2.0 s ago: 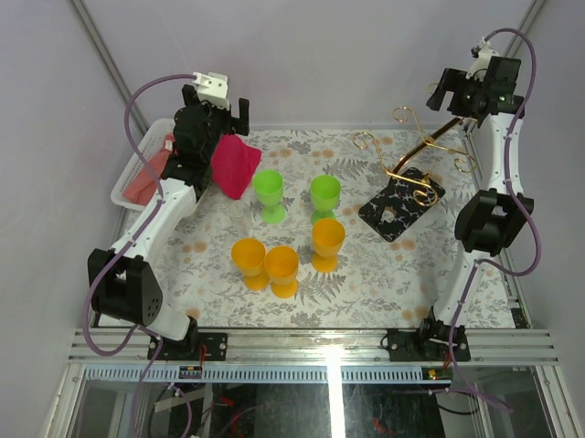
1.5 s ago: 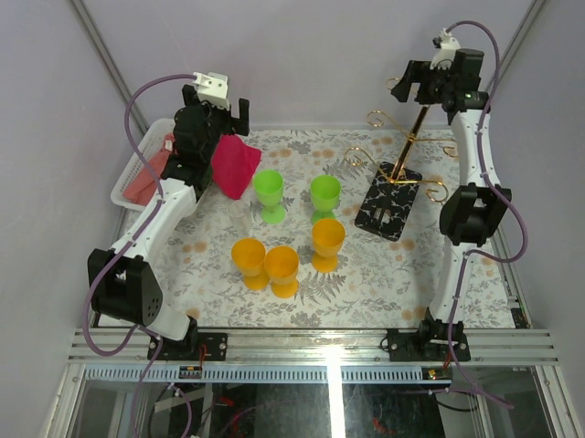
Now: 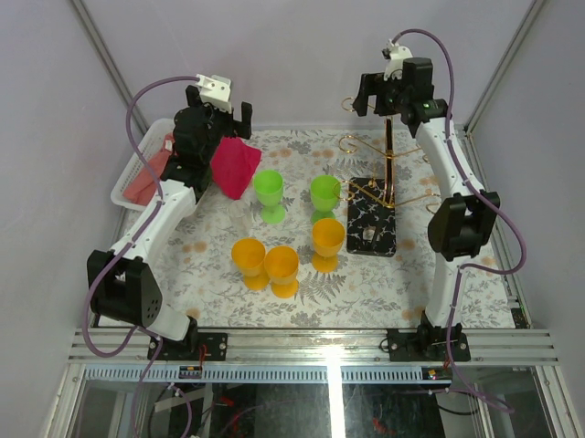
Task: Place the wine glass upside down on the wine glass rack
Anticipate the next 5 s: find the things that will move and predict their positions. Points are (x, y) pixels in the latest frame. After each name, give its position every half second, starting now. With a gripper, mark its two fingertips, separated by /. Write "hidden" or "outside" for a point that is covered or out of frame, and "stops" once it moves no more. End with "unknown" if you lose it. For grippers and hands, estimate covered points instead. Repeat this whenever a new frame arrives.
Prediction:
green plastic wine glass: (324, 197) (324, 197) (324, 197) (324, 197) (324, 197) (324, 198) (320, 200) (316, 168) (312, 126) (311, 89) (325, 89)
robot's left gripper: (215, 98)/(250, 108) (225, 101)/(259, 112) (276, 113)/(304, 133) (297, 155)/(317, 175) (310, 175)/(323, 191) (315, 185)/(317, 187) (314, 184)/(314, 184) (287, 141)/(288, 141) (270, 111)/(271, 111) (280, 87)/(281, 87) (296, 95)/(296, 95)
robot's right gripper: (356, 105)/(383, 101) (402, 78)/(434, 80) (440, 98)/(480, 98) (444, 112)/(485, 112) (441, 121)/(480, 122) (445, 122)/(485, 123) (444, 126)/(483, 127) (434, 119)/(472, 123) (402, 98)/(426, 105) (371, 79)/(380, 92) (356, 64)/(356, 80)

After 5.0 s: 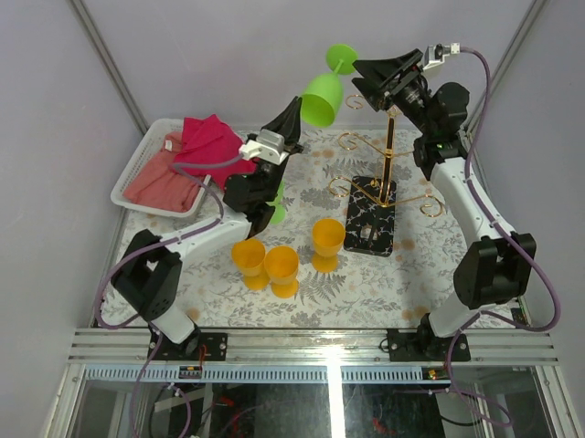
green plastic wine glass: (326, 89) (329, 84) (331, 84) (333, 84) (336, 79) (334, 78) (328, 80) (396, 89) (460, 126) (472, 166) (465, 177)
robot's left gripper: (298, 96)/(298, 96) (301, 96)/(301, 97) (304, 98)/(305, 98) (305, 100)/(306, 100) (309, 100)/(310, 100) (309, 99)/(311, 99) (285, 110)/(316, 116) (264, 114)/(299, 119) (246, 98)/(283, 101) (226, 71)/(265, 77) (225, 90)/(262, 96)
robot's right gripper: (355, 62)/(354, 78) (348, 58)/(347, 73) (337, 63)/(337, 76) (336, 59)/(336, 61) (338, 52)/(338, 55) (337, 52)/(337, 55) (331, 51)/(332, 53) (393, 56)/(395, 57) (480, 89)/(485, 90) (487, 141)/(491, 141) (466, 152)/(470, 152)

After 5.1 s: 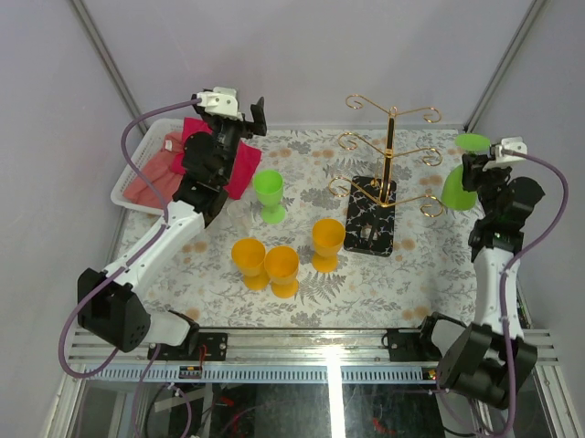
green plastic wine glass: (463, 177) (448, 202) (438, 203) (440, 206) (439, 199) (437, 194) (429, 190) (418, 182) (418, 175) (424, 173) (432, 177)
robot's left gripper: (225, 91)/(262, 97) (229, 90)/(265, 98) (233, 92)/(268, 100) (233, 92)/(268, 100) (233, 92)/(268, 100) (235, 93)/(269, 101) (237, 90)/(271, 98) (237, 90)/(271, 97) (238, 90)/(272, 98) (252, 90)/(284, 102) (263, 87)/(294, 103)
robot's right gripper: (465, 154)/(469, 154) (448, 182)/(452, 181) (438, 184)/(442, 183) (437, 187)/(441, 186) (438, 180)/(441, 179) (437, 176)/(441, 175) (426, 174)/(429, 173) (418, 169)/(421, 167) (419, 161)/(422, 159) (431, 157)/(434, 156) (438, 159)/(441, 159)

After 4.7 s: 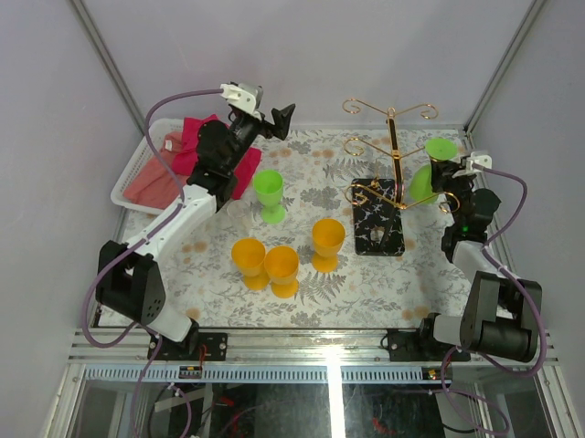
green plastic wine glass: (430, 173) (433, 180) (429, 186) (433, 189) (434, 187) stops
robot's left gripper: (261, 87)/(292, 102) (263, 87)/(294, 103) (262, 87)/(293, 103) (261, 88)/(293, 103) (262, 88)/(293, 103) (262, 89)/(293, 104) (264, 85)/(295, 100) (262, 70)/(295, 84) (246, 82)/(279, 91) (244, 105)/(276, 114) (241, 109)/(274, 117)
robot's right gripper: (435, 156)/(438, 156) (437, 164)/(440, 163) (431, 170)/(435, 169) (428, 186)/(456, 184) (435, 190)/(469, 191) (446, 198)/(481, 206) (473, 211)/(506, 228) (492, 149)/(533, 163) (460, 87)/(501, 85) (412, 110)/(440, 110) (390, 119)/(418, 120)

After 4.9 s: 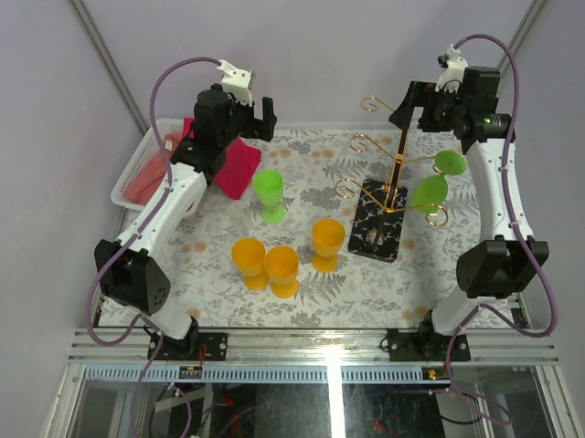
robot's left gripper: (241, 109)/(274, 117) (240, 109)/(273, 117) (240, 111)/(273, 120) (252, 120)/(283, 133) (271, 155)/(299, 176) (309, 182)/(332, 208) (331, 179)/(353, 207) (340, 169)/(361, 198) (333, 161)/(357, 190) (323, 160)/(348, 188) (317, 159)/(343, 187)
robot's right gripper: (390, 118)/(418, 119) (386, 130)/(415, 133) (380, 132)/(408, 134) (383, 137)/(413, 139) (386, 127)/(416, 127) (384, 136)/(414, 136) (385, 139)/(415, 140) (384, 140)/(414, 141) (378, 140)/(407, 142) (371, 141)/(398, 142) (363, 140)/(390, 140)

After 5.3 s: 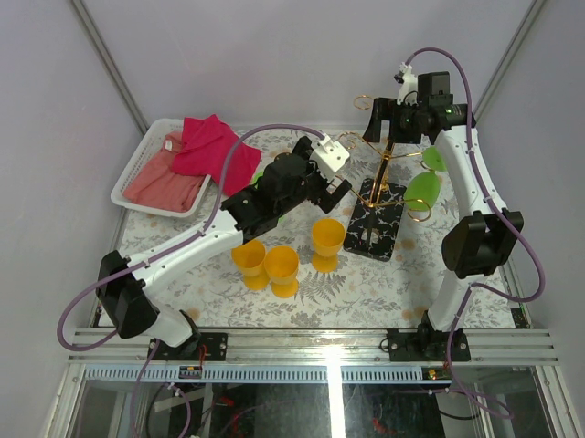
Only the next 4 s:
robot's left gripper: (317, 159)/(343, 187) (317, 158)/(343, 186) (316, 155)/(342, 184) (318, 152)/(345, 181) (319, 150)/(345, 179) (320, 146)/(347, 175) stops
robot's right gripper: (363, 140)/(390, 140) (362, 139)/(389, 140) (361, 138)/(387, 139) (368, 139)/(397, 139) (375, 143)/(406, 142) (382, 129)/(415, 127) (432, 115)/(467, 119) (476, 139)/(503, 157) (457, 167)/(476, 187)

